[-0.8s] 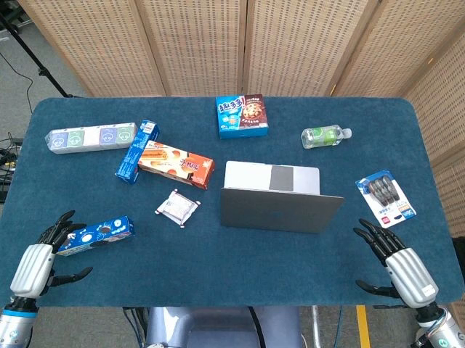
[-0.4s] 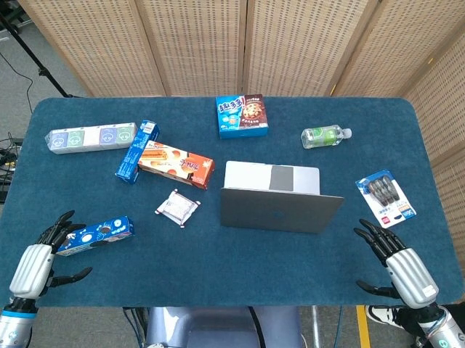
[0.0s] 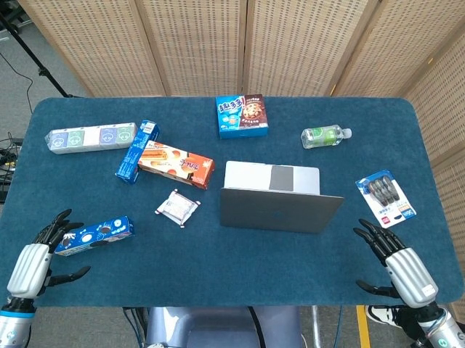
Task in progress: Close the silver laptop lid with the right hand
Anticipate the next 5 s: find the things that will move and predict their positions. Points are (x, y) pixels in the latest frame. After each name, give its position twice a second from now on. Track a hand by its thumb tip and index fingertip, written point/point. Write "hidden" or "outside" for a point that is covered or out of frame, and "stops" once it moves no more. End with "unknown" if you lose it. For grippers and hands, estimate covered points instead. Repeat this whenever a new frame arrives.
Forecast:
left robot hand: (90, 267)/(84, 224) (72, 253)/(59, 211) (64, 242)/(46, 200) (67, 238)/(49, 196) (64, 236)/(44, 194) (60, 234)/(38, 193) (56, 235)/(33, 193) stops
right robot hand: (356, 281)/(353, 229) (350, 285)/(344, 233) (341, 288)/(330, 237) (328, 289)/(313, 238) (316, 288)/(300, 238) (309, 284)/(291, 234) (301, 271)/(284, 224) (296, 261)/(280, 215) (295, 255)/(279, 209) (291, 248)/(275, 203) (288, 243)/(271, 199)

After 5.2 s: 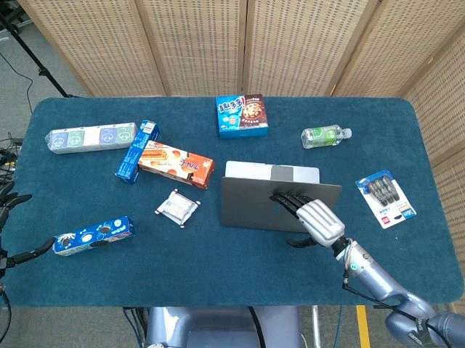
left robot hand: (55, 238)/(32, 196) (55, 239)/(31, 196) (55, 240)/(32, 197) (57, 240)/(35, 198) (57, 241)/(36, 198) (59, 241)/(39, 198) (60, 242)/(41, 198) (63, 242)/(43, 199) stops
right robot hand: (286, 241)/(270, 197) (282, 235)/(264, 192) (276, 229)/(259, 187) (270, 223)/(253, 181) (264, 223)/(247, 182) (262, 222)/(246, 182) (259, 221)/(243, 182) (259, 223)/(243, 184) (255, 223)/(240, 185) (253, 225)/(238, 188) (253, 226)/(238, 189)

